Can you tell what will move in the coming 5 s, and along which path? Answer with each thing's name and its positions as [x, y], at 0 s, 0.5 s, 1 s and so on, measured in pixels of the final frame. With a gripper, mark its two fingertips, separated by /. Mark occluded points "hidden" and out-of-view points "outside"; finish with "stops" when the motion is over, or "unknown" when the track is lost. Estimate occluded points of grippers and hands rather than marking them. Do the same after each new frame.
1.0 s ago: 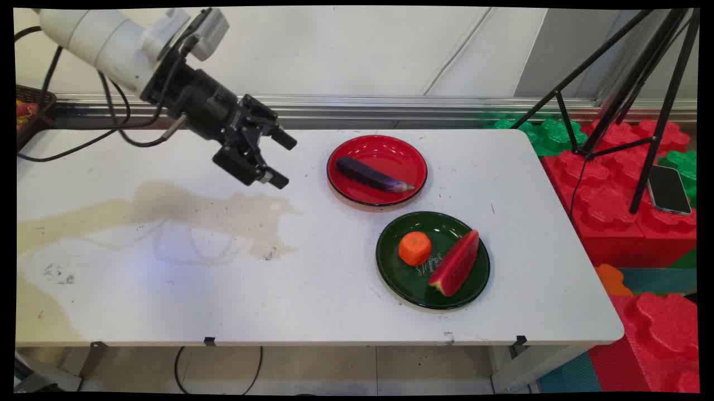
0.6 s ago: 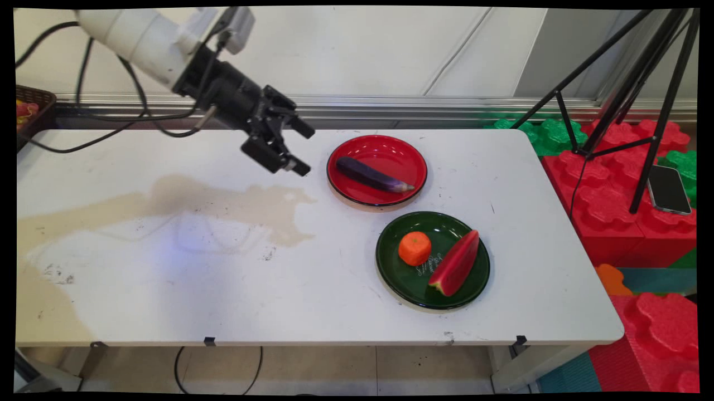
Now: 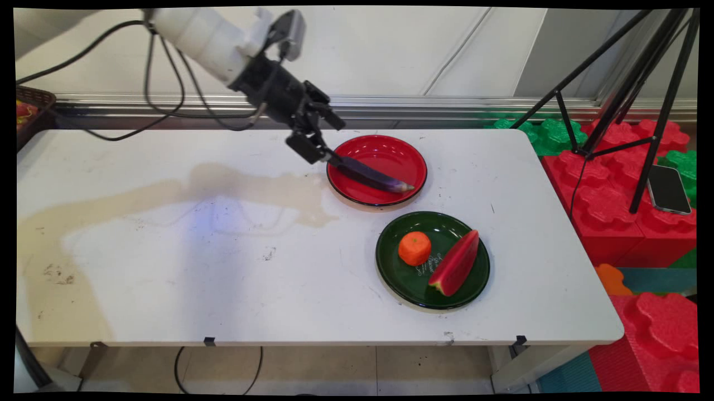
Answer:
purple eggplant: [371, 176] [371, 176] [371, 176] [371, 176] [371, 176] [370, 174] [366, 167] [353, 158] [327, 160] [298, 171] [268, 183]
robot gripper: [339, 163]/[343, 126] [354, 170]/[362, 135] [364, 178]/[370, 145] [364, 182]/[371, 152] [365, 184]/[372, 161] [366, 182]/[372, 168] [362, 173]/[366, 162] [347, 163]/[352, 152] [322, 164]/[327, 153] [294, 176]/[299, 165] [266, 187]/[272, 177]

